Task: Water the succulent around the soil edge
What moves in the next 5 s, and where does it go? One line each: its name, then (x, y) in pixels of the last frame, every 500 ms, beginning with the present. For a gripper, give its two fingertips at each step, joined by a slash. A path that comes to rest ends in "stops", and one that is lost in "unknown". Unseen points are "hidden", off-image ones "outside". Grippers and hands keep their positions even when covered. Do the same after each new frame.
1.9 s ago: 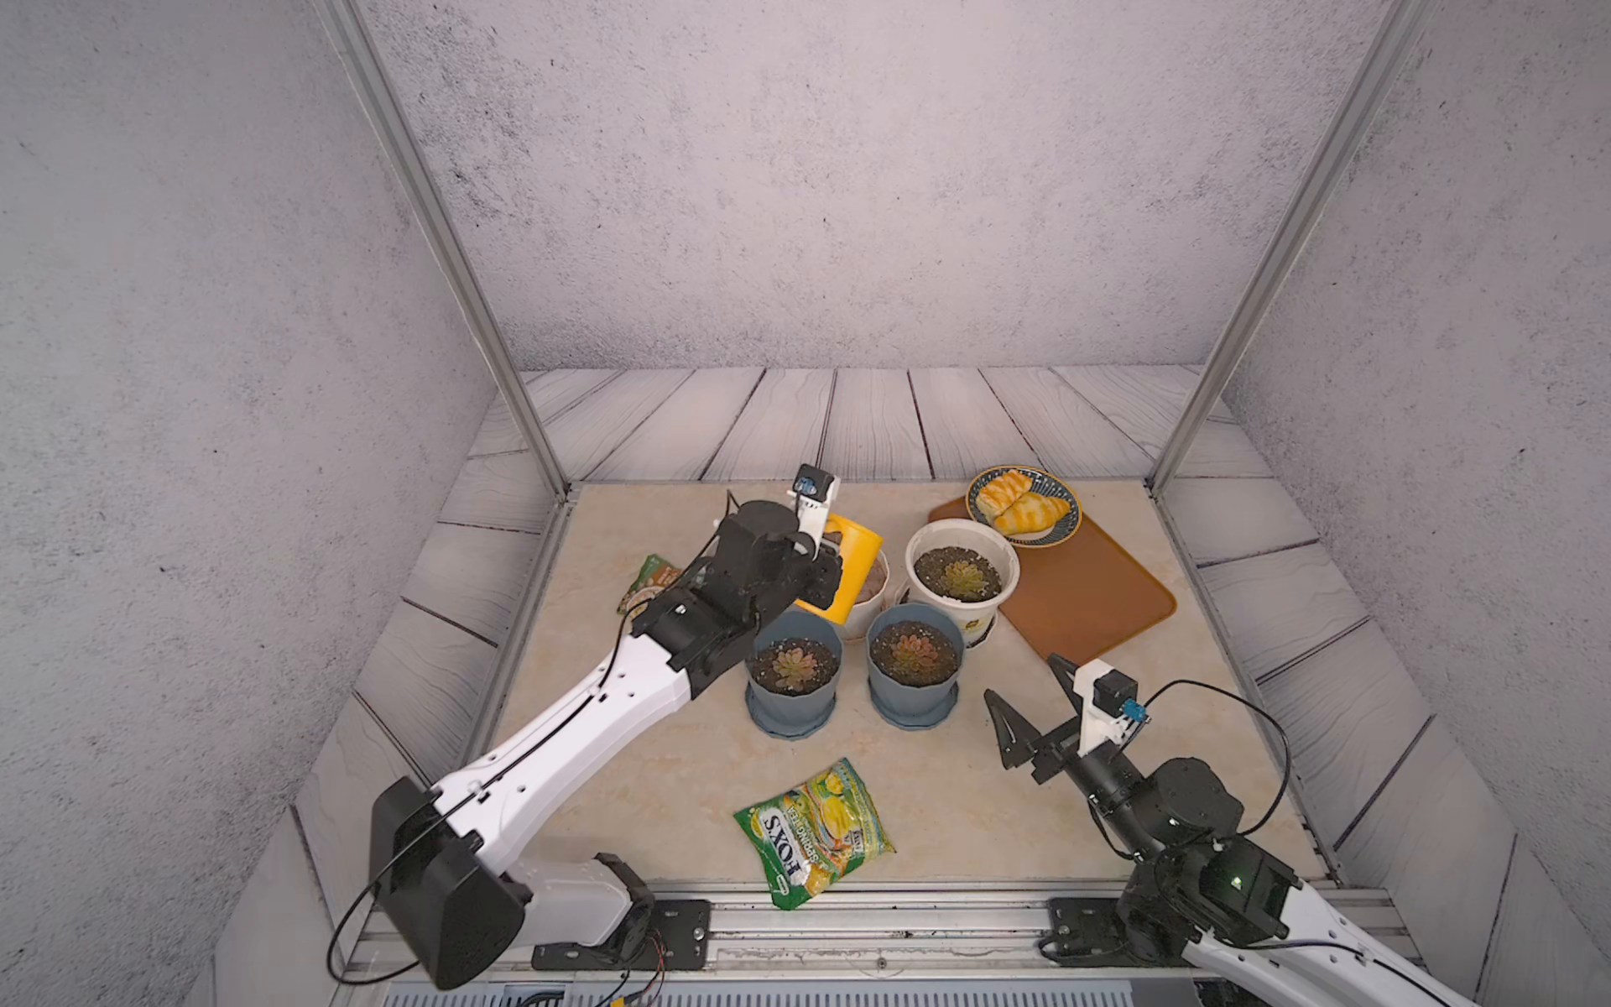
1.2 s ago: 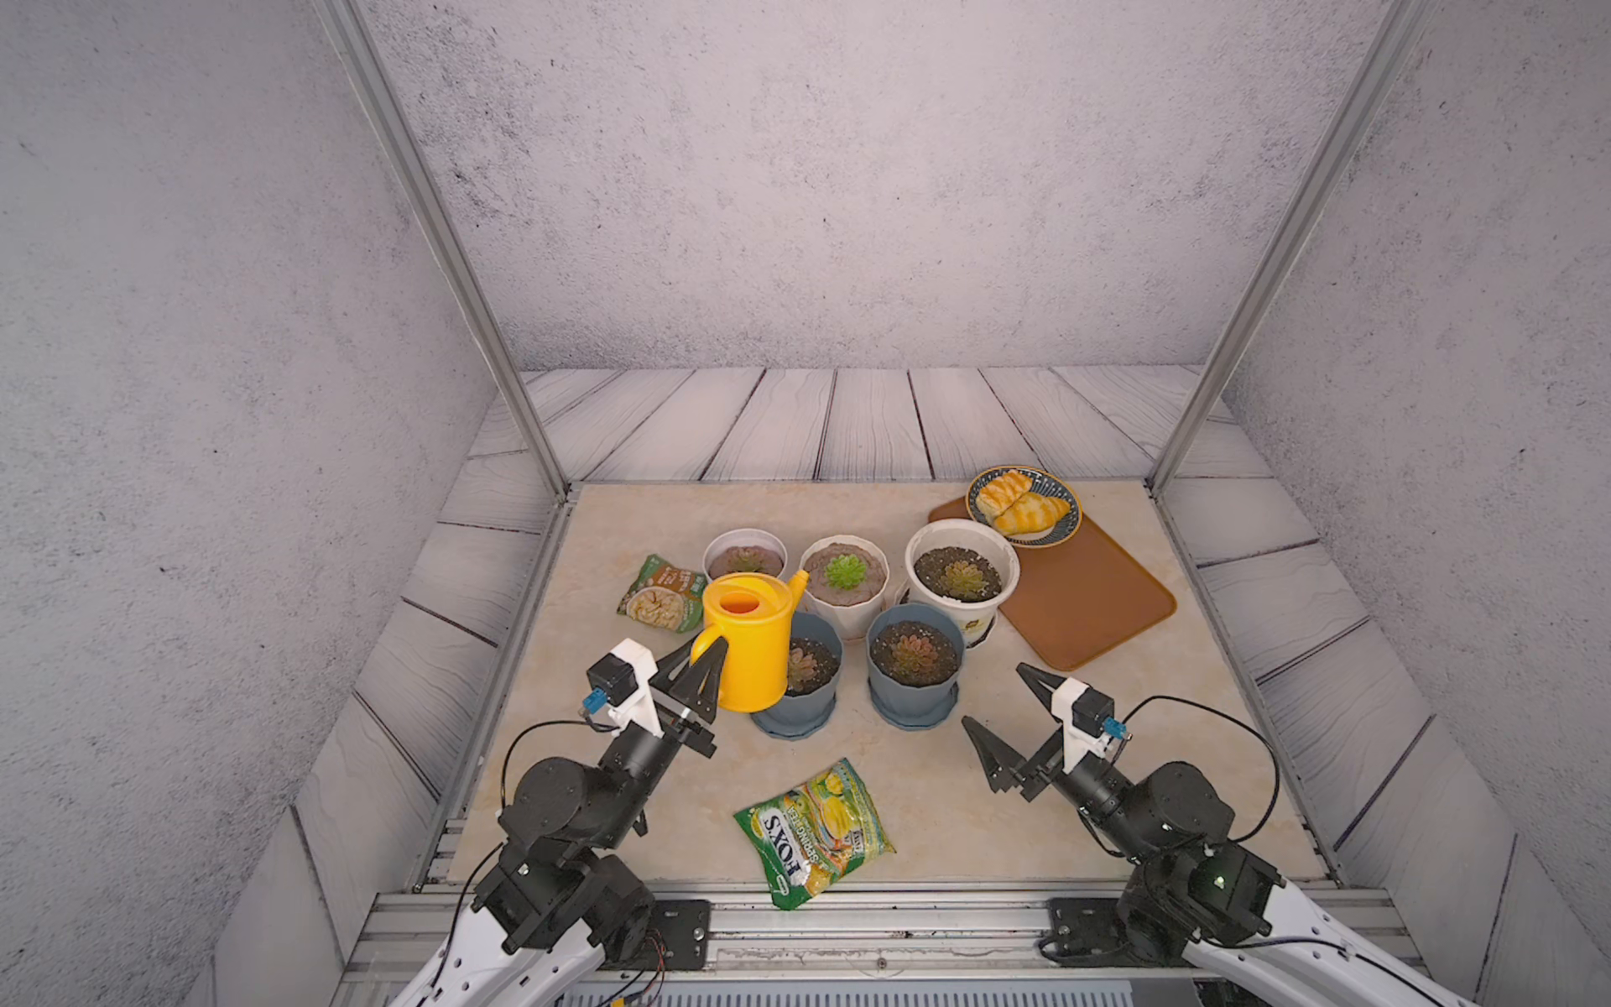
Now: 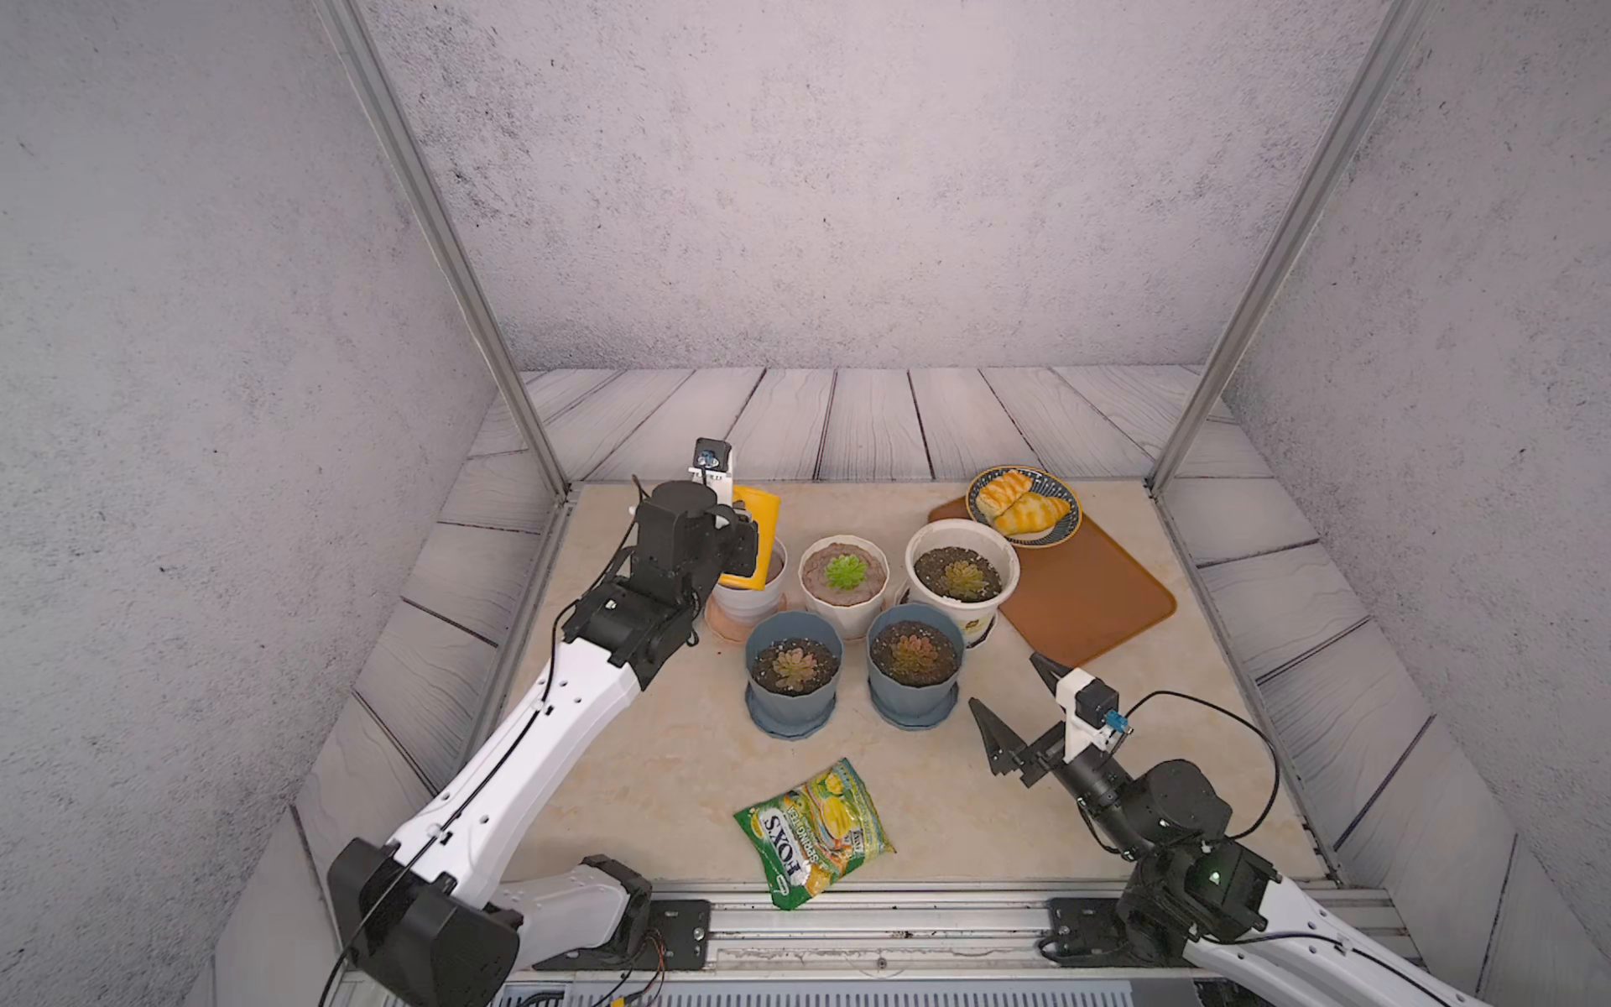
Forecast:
yellow watering can: (745, 539) (748, 546) (753, 539) (744, 528) (722, 540) (708, 553) (697, 569) (712, 573) (724, 574) (732, 559) (741, 539)
robot's left gripper: (728, 504)/(741, 506) (748, 507)/(759, 511) (757, 497)/(768, 501) (746, 483)/(757, 487) (719, 499)/(730, 502) (703, 509)/(715, 512) (694, 531)/(706, 534) (706, 535)/(717, 537) (718, 534)/(729, 536) (727, 522)/(738, 524) (737, 501)/(748, 502)

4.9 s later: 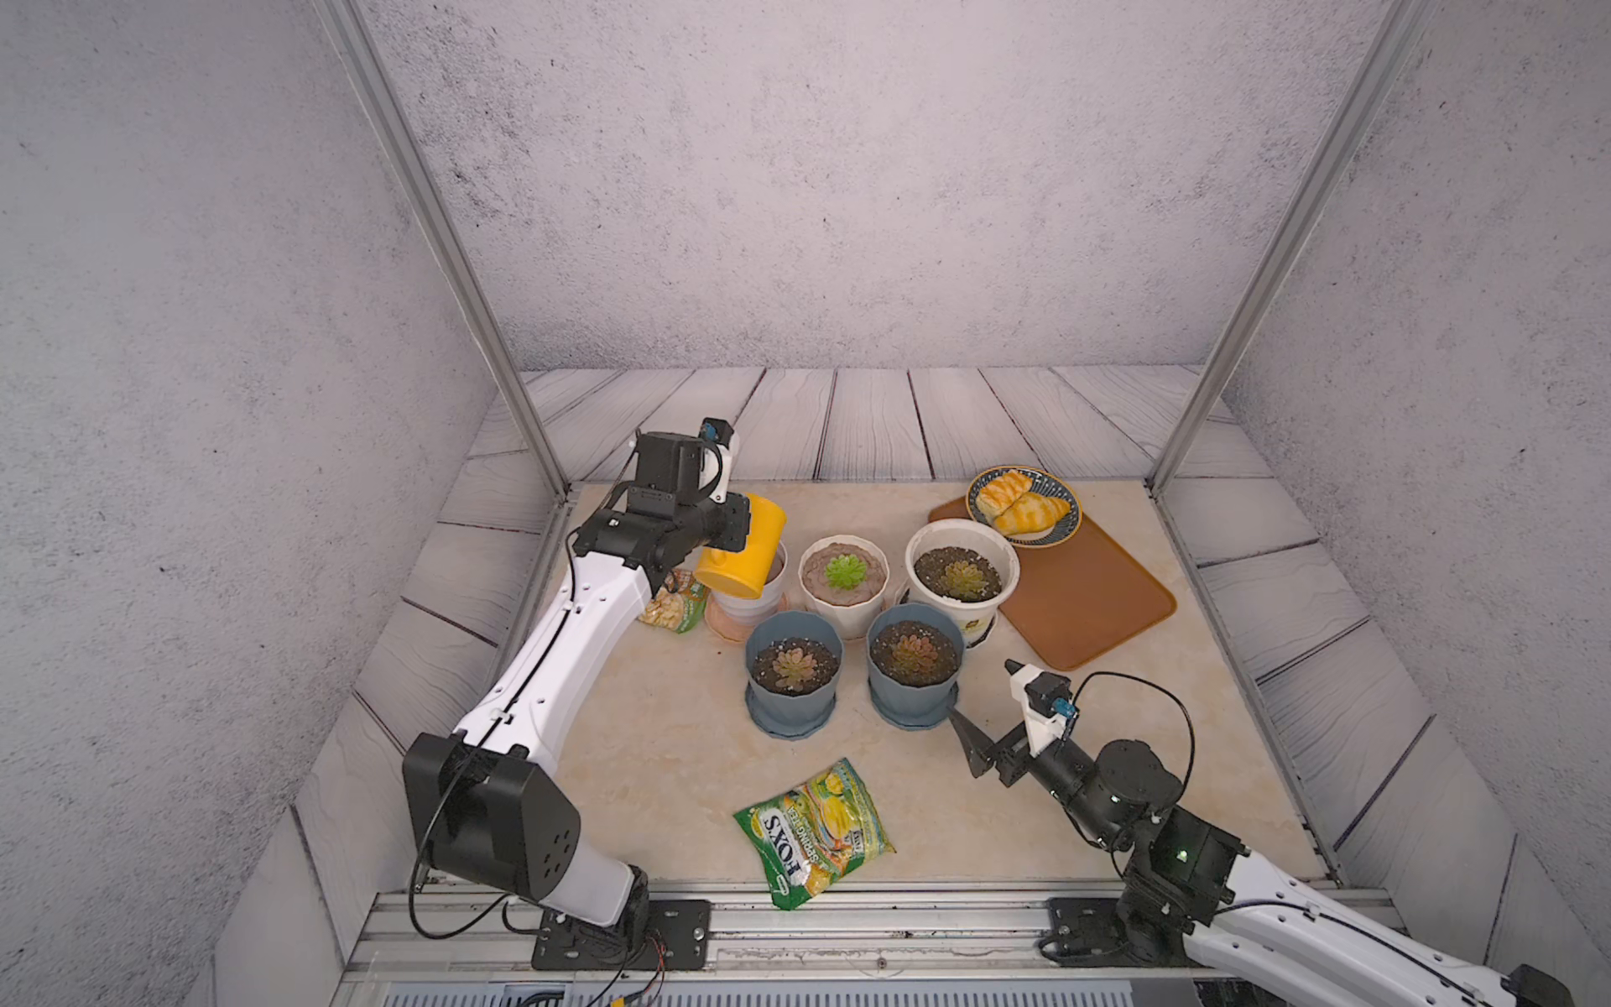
yellow watering can: (740, 544) (742, 524) (728, 526) (711, 543) (701, 540) (766, 601) (847, 659) (873, 673) (894, 670) (977, 685) (979, 723)
robot's left gripper: (735, 506)/(746, 508) (737, 483)/(748, 485) (725, 487)/(736, 489) (705, 507)/(717, 510) (678, 512)/(691, 514) (718, 586)/(728, 592) (811, 640)/(818, 652) (824, 645)/(831, 657) (849, 661)/(856, 674) (925, 696)/(930, 711) (925, 734)/(930, 748)
robot's right gripper: (947, 708)/(1005, 665) (944, 711)/(1000, 666) (941, 709)/(998, 665) (938, 714)/(992, 667) (935, 716)/(988, 666) (1013, 645)/(1057, 624) (954, 633)/(983, 629) (930, 632)/(949, 634) (949, 623)/(957, 624) (1033, 630)/(1048, 628) (1068, 659)/(1116, 651)

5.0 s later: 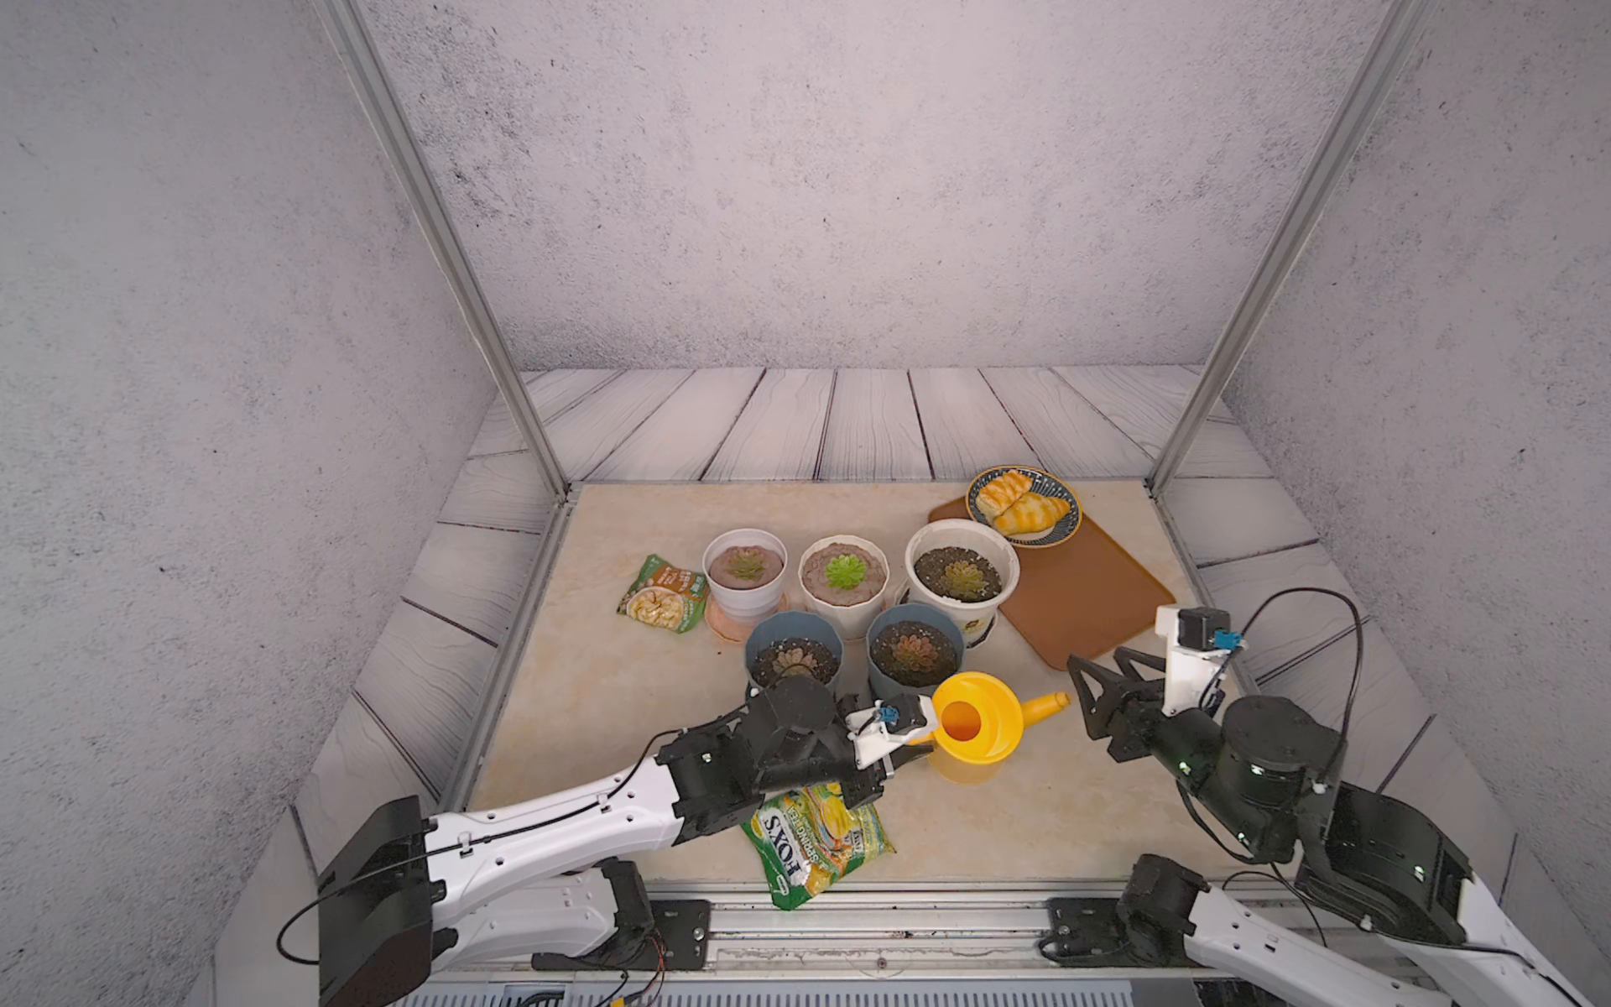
robot's left gripper: (925, 734)/(930, 748) (928, 765)/(934, 778) (941, 752)/(953, 776) (890, 696)/(929, 760) (742, 677)/(808, 721) (716, 675)/(786, 709) (694, 651)/(771, 675) (539, 613)/(609, 585) (592, 639)/(654, 625) (601, 622)/(663, 611) (602, 623)/(664, 612)
robot's right gripper: (1068, 659)/(1116, 651) (1129, 676)/(1211, 671) (1101, 687)/(1182, 682) (1090, 631)/(1175, 648) (1079, 632)/(1149, 645) (1064, 630)/(1130, 640) (1066, 605)/(1133, 616) stops

